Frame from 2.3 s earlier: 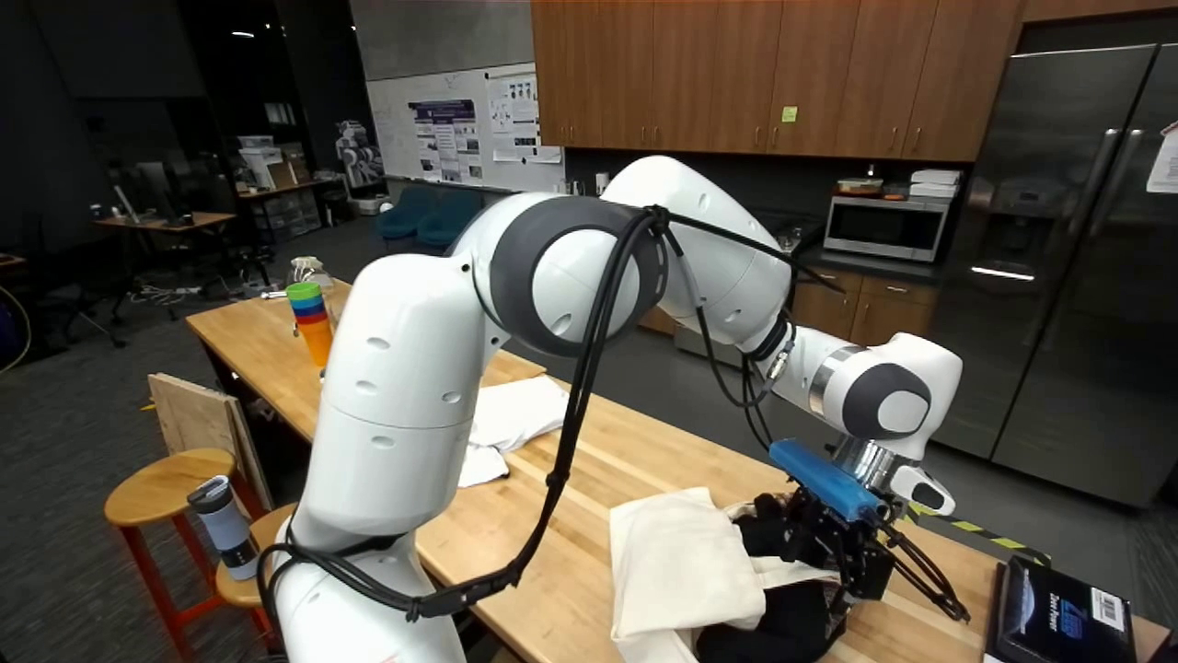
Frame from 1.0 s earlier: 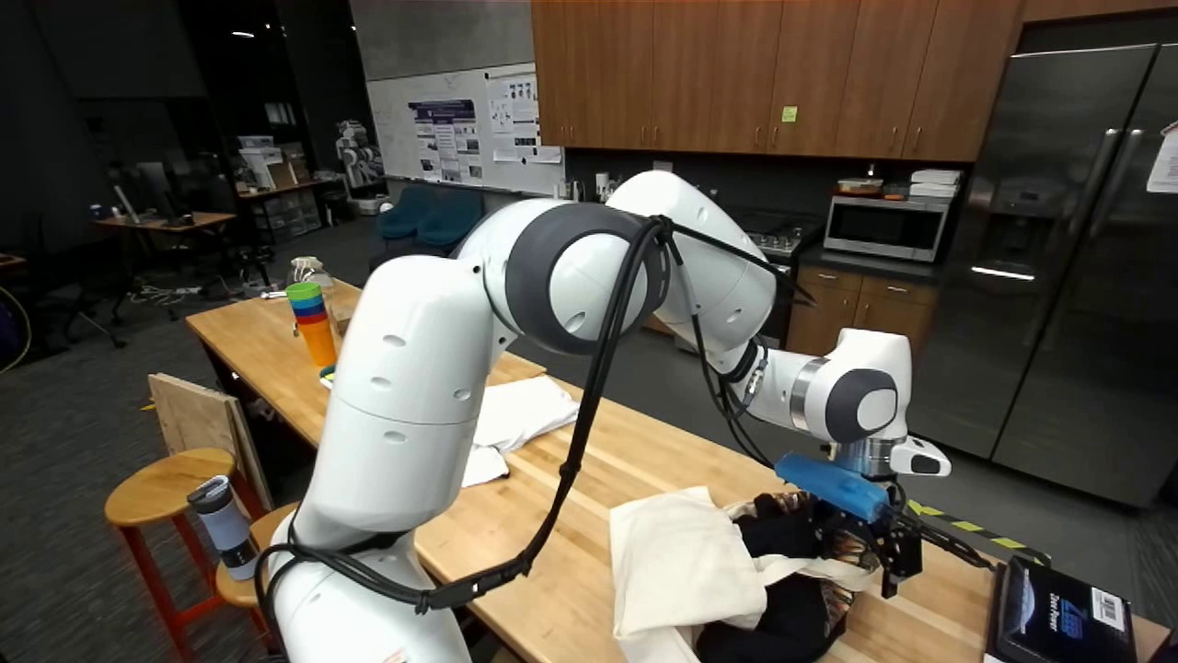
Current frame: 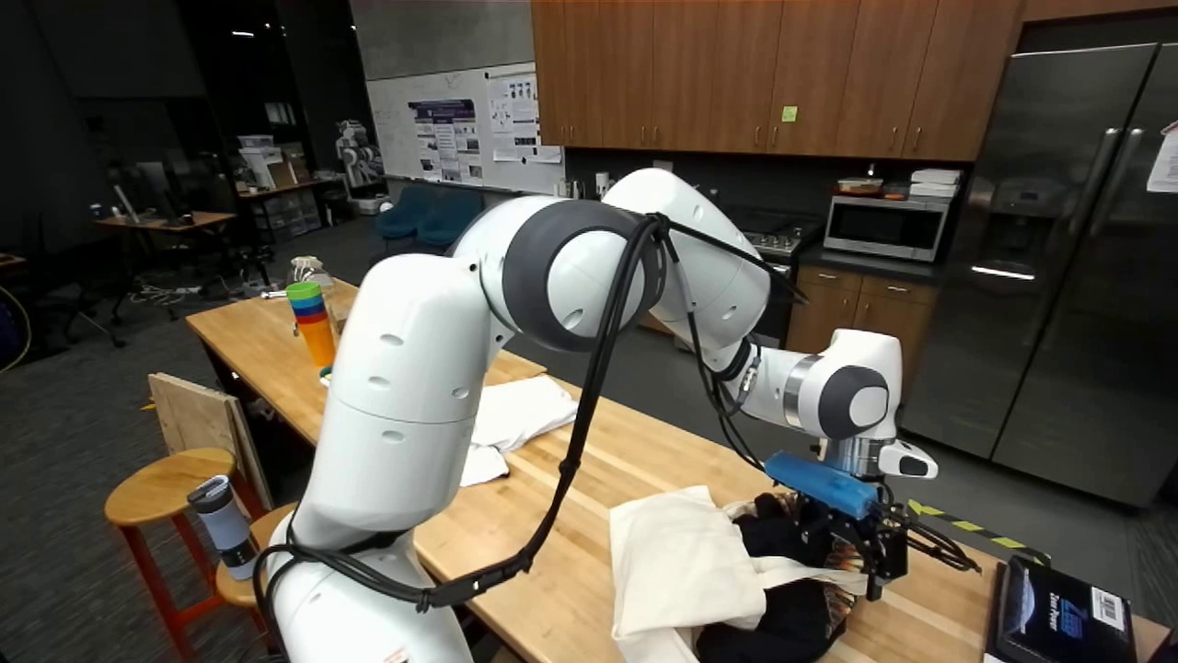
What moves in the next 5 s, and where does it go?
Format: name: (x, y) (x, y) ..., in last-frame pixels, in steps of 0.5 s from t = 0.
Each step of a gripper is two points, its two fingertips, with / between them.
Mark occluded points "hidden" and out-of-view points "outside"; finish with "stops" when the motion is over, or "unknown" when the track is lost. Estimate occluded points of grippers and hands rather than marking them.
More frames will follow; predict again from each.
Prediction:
cream canvas tote bag: (685, 576) (687, 578) (693, 580) (703, 583) (749, 585) (789, 536) (824, 469) (775, 464) (696, 495) (687, 510) (692, 520)
black printed garment: (777, 589) (777, 589) (779, 592) (788, 594) (832, 582) (874, 580) (911, 581) (905, 579) (879, 576) stops
gripper: (871, 598)/(814, 564) (882, 617)/(824, 579) (873, 636)/(843, 615) (865, 631)/(863, 630) (916, 572)/(914, 571) (968, 401)/(966, 401) (884, 278)/(882, 278) (721, 317)/(720, 317) (630, 389)/(629, 390) (611, 437)/(609, 439) (610, 444)/(603, 449)

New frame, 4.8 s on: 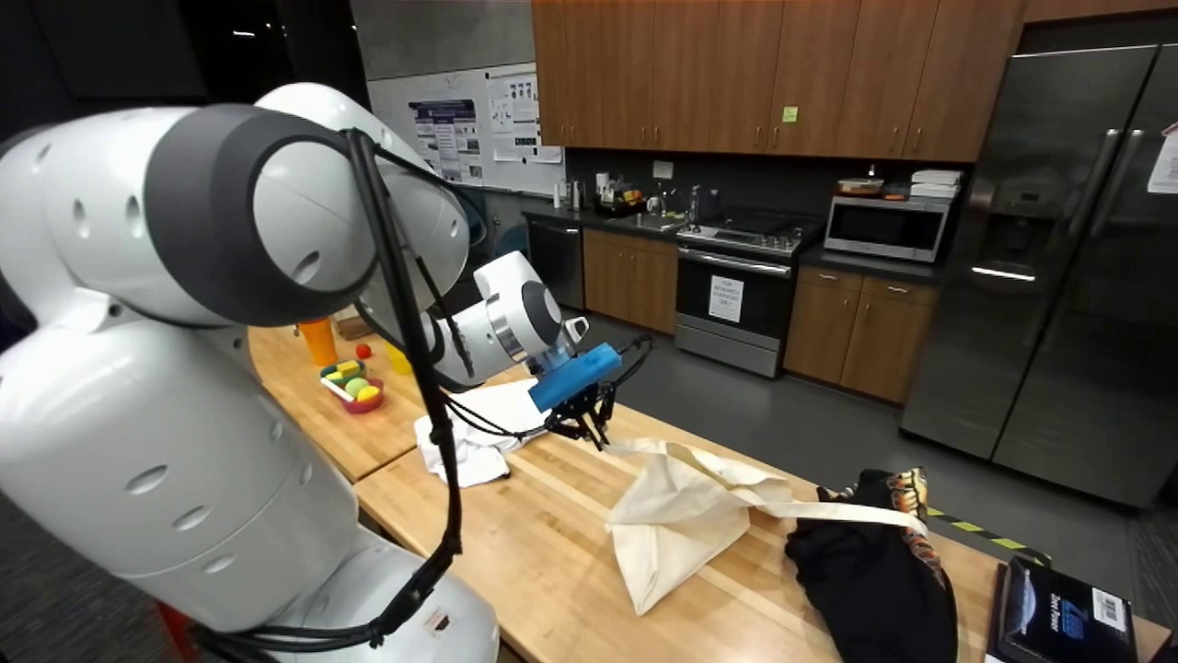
cream canvas tote bag: (685, 518) (702, 523) (703, 523) (703, 523) (703, 523) (703, 523) (703, 523) (694, 521) (679, 516) (664, 512) (633, 509)
black printed garment: (878, 576) (878, 576) (878, 576) (878, 576) (878, 576) (878, 576) (878, 576) (871, 576) (860, 574) (849, 573) (817, 570)
gripper: (607, 445)/(602, 448) (647, 442)/(626, 454) (741, 358)/(690, 379) (812, 350)/(750, 348) (845, 466)/(784, 443) (768, 548)/(715, 516) (745, 577)/(698, 548) (725, 551)/(707, 543) (699, 529)/(696, 527) (614, 494)/(611, 494) (554, 491)/(551, 491)

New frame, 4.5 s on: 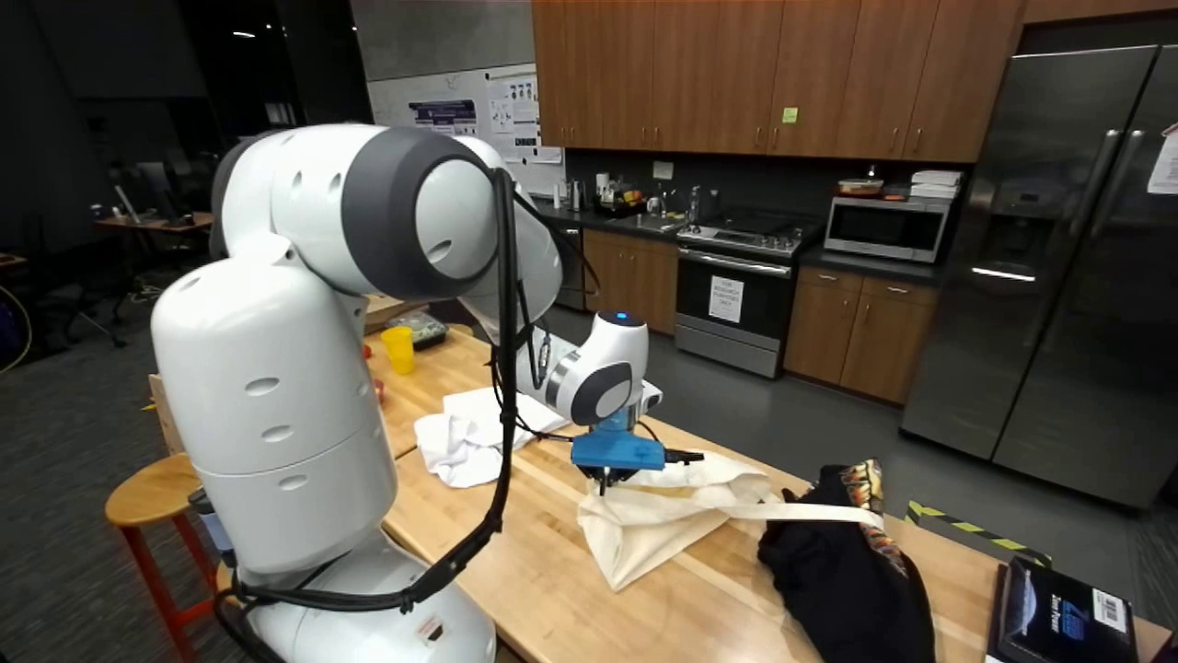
cream canvas tote bag: (663, 512) (631, 509) (599, 506) (578, 505) stops
black printed garment: (849, 573) (815, 569) (781, 566) (758, 564) stops
gripper: (609, 493)/(606, 493) (552, 491)/(548, 491) (521, 493)/(518, 494) (533, 490)/(513, 499) (598, 433)/(557, 452) (662, 403)/(612, 410) (726, 487)/(671, 468) (704, 522)/(662, 481) (687, 514)/(655, 469) (758, 491)/(717, 453) (778, 503)/(740, 464)

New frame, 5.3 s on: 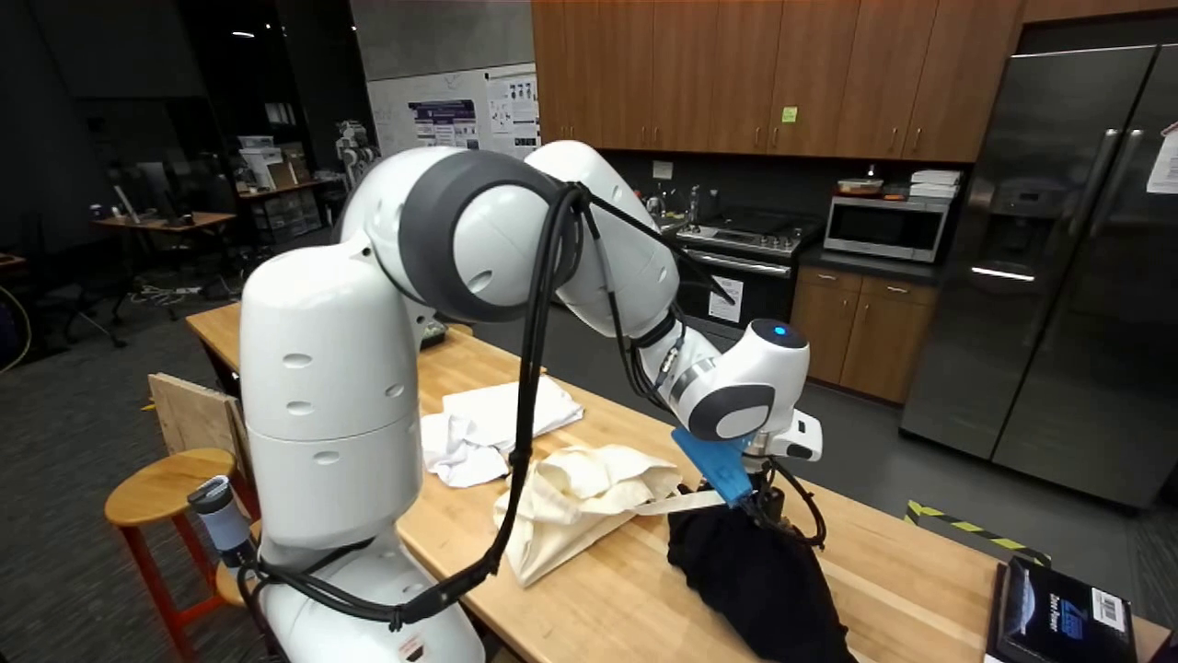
gripper: (751, 526)/(717, 486) (728, 530)/(700, 497) (700, 505)/(679, 484) (671, 485)/(634, 455) (673, 513)/(631, 481) (723, 530)/(678, 502) (689, 509)/(647, 489) (688, 513)/(649, 491) (716, 530)/(678, 502) (713, 514)/(677, 486) (688, 492)/(660, 460)

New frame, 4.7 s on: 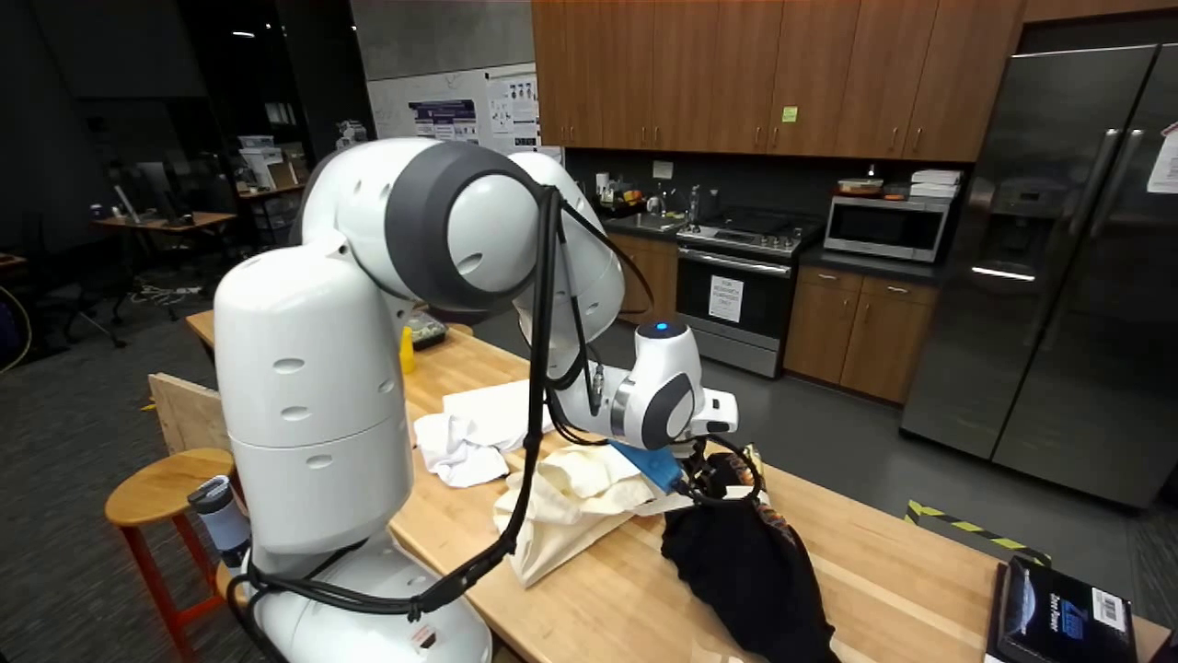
gripper: (709, 506)/(675, 477) (681, 491)/(654, 458) (684, 492)/(658, 458) (669, 491)/(643, 457) (662, 533)/(635, 496) (692, 539)/(662, 503) (697, 524)/(670, 494) (697, 509)/(665, 477) (683, 505)/(656, 478) (672, 521)/(655, 503) (663, 515)/(662, 514)

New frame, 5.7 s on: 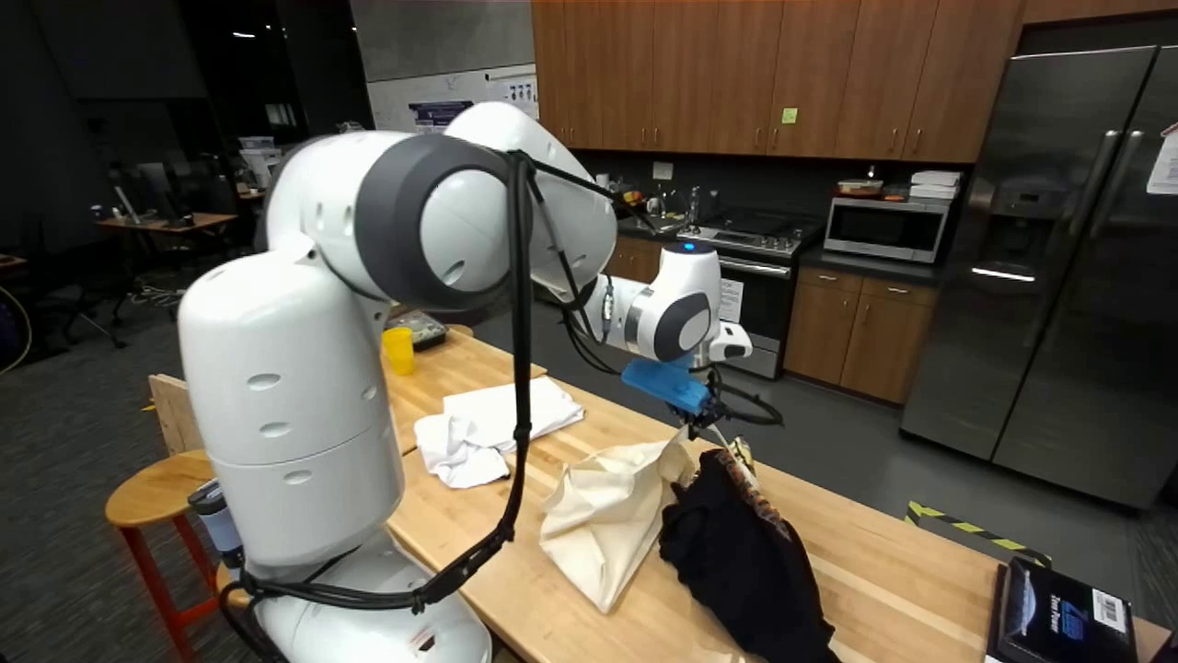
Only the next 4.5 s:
cream canvas tote bag: (611, 512) (600, 489) (589, 466) (551, 481) (512, 495) (497, 501) stops
gripper: (692, 435)/(690, 435) (653, 355)/(652, 355) (577, 340)/(576, 341) (481, 345)/(478, 345) stops

